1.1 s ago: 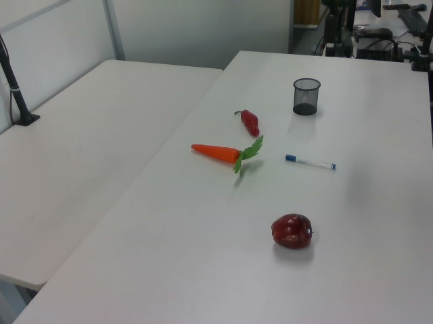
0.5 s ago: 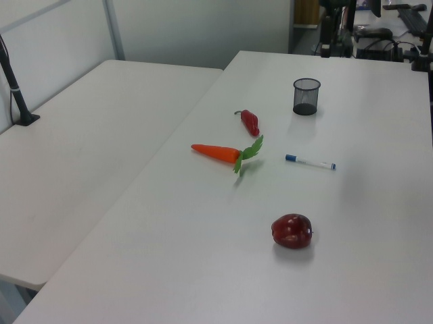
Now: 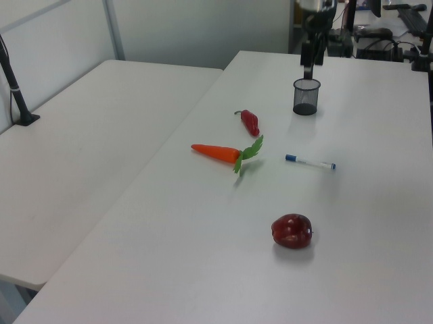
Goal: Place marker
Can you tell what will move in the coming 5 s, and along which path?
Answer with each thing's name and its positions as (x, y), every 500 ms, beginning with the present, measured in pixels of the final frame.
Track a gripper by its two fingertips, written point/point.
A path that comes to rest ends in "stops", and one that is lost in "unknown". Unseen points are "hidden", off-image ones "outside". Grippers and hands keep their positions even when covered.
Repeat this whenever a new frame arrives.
white marker with blue cap: (311, 162) (311, 162) (311, 162) (311, 162) (311, 161) (311, 155) (308, 129) (310, 91) (309, 62) (304, 52) (298, 61)
gripper: (318, 64)/(307, 77) (313, 106)/(305, 121) (313, 134)/(306, 151) (304, 151)/(299, 165) (299, 158)/(298, 161) (299, 154)/(298, 157) (297, 128)/(295, 131) (295, 84)/(293, 86) (301, 54)/(298, 56) (297, 43)/(294, 45) (289, 55)/(287, 57)

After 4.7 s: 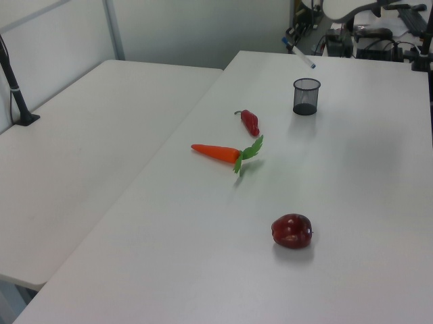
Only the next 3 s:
white marker with blue cap: (298, 53) (297, 70) (301, 88) (303, 92) stops
gripper: (292, 47)/(289, 48) (291, 63)/(289, 65) (295, 69)/(287, 75) (295, 65)/(280, 76) (274, 65)/(260, 76) (290, 64)/(277, 78) (323, 55)/(315, 70)

